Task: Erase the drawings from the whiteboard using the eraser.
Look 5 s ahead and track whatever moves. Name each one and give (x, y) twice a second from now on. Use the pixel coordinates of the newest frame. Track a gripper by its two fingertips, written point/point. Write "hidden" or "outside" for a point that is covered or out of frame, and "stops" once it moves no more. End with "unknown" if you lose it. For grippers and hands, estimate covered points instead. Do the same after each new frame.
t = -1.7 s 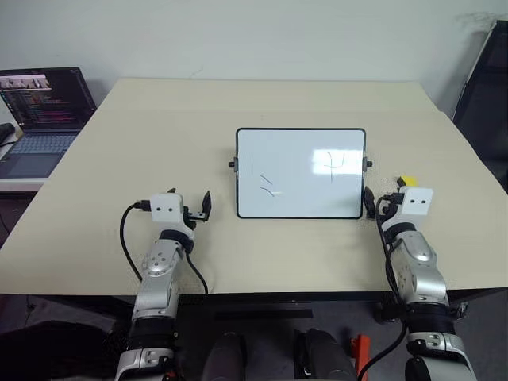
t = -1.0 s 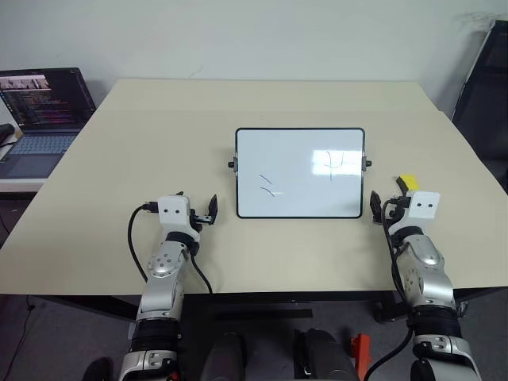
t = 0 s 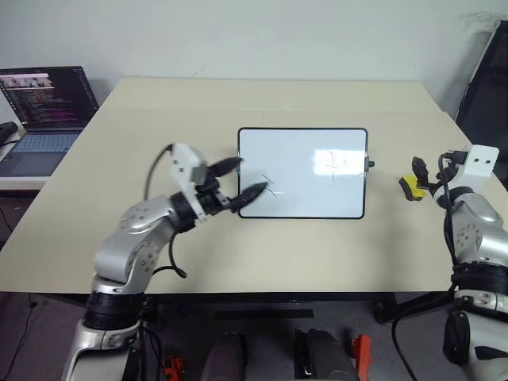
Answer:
left gripper: (243, 159)/(268, 183) (287, 177)/(308, 204) (332, 195)/(349, 225) (330, 197)/(347, 227) (328, 199)/(345, 229) (328, 201)/(345, 231) (327, 203)/(344, 232) (327, 204)/(345, 234) stops
right gripper: (414, 156)/(451, 154) (406, 169)/(440, 162) (398, 181)/(429, 170) (397, 184)/(427, 176) (396, 181)/(426, 181) (396, 176)/(425, 177) (397, 179)/(421, 179) (401, 182)/(412, 181) (405, 185)/(408, 183) (407, 185)/(409, 183) (411, 181)/(413, 179)

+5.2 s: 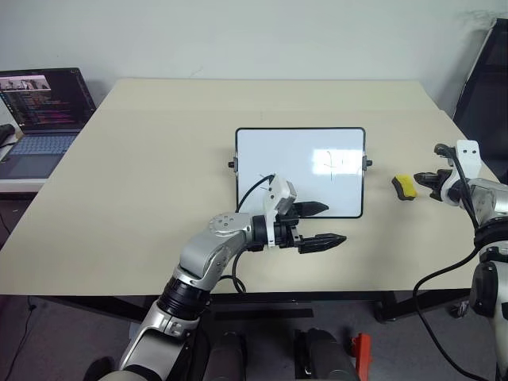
right gripper: (414, 177)/(416, 175) (406, 180)/(409, 178) (406, 183)/(408, 181) (405, 177)/(409, 174) (398, 177)/(419, 176) (393, 181)/(420, 184) (398, 186)/(410, 183) (403, 185)/(407, 182) (396, 178)/(406, 176) (390, 189)/(414, 187) (397, 189)/(410, 184)

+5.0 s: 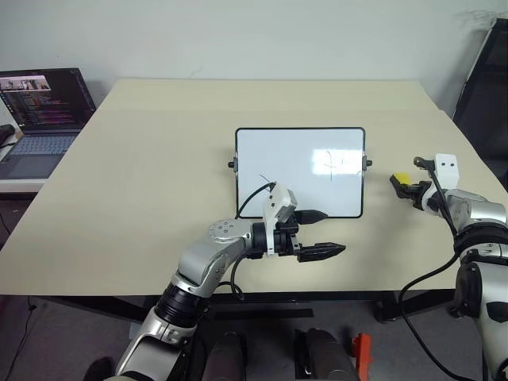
yellow and black eraser: (402, 185) (412, 146) (351, 127) (268, 171) (270, 194) (271, 211) (310, 203) (349, 195) (380, 186) (367, 134) (348, 130)
left gripper: (329, 216)/(346, 248) (279, 194)/(298, 222) (203, 191)/(225, 214) (203, 193)/(225, 220) (204, 192)/(225, 219) (205, 191)/(225, 217) (205, 183)/(225, 210) (205, 175)/(225, 203) (205, 169)/(225, 197) (215, 169)/(234, 198) (224, 172)/(244, 201)
right gripper: (397, 189)/(410, 184) (406, 151)/(419, 146) (343, 134)/(361, 123) (263, 179)/(276, 167) (267, 201)/(277, 187) (271, 219)/(277, 204) (308, 212)/(316, 197) (346, 204)/(356, 189) (375, 196)/(387, 181) (359, 143)/(377, 132) (342, 139)/(359, 127)

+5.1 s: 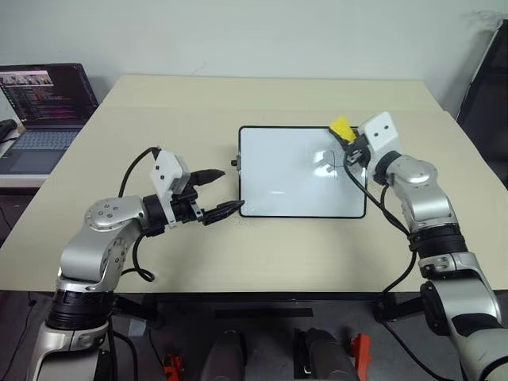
yellow and black eraser: (344, 132) (354, 141) (310, 208) (321, 144) (336, 144) (368, 148) (419, 137) (420, 192) (422, 197) hidden (422, 197)
left gripper: (225, 173)/(245, 202) (223, 174)/(243, 202) (224, 174)/(243, 202) (223, 172)/(243, 202) (221, 173)/(242, 202) (237, 168)/(257, 198) (256, 162)/(275, 194) (290, 179)/(306, 214) (285, 178)/(301, 212) (150, 132)/(189, 138) (170, 172)/(206, 176)
right gripper: (338, 141)/(355, 129) (349, 149)/(365, 138) (306, 217)/(315, 204) (317, 154)/(333, 143) (330, 152)/(347, 142) (363, 156)/(379, 147) (414, 146)/(432, 140) (414, 196)/(430, 190) (404, 196)/(434, 192) (371, 168)/(403, 163) (367, 175)/(397, 173)

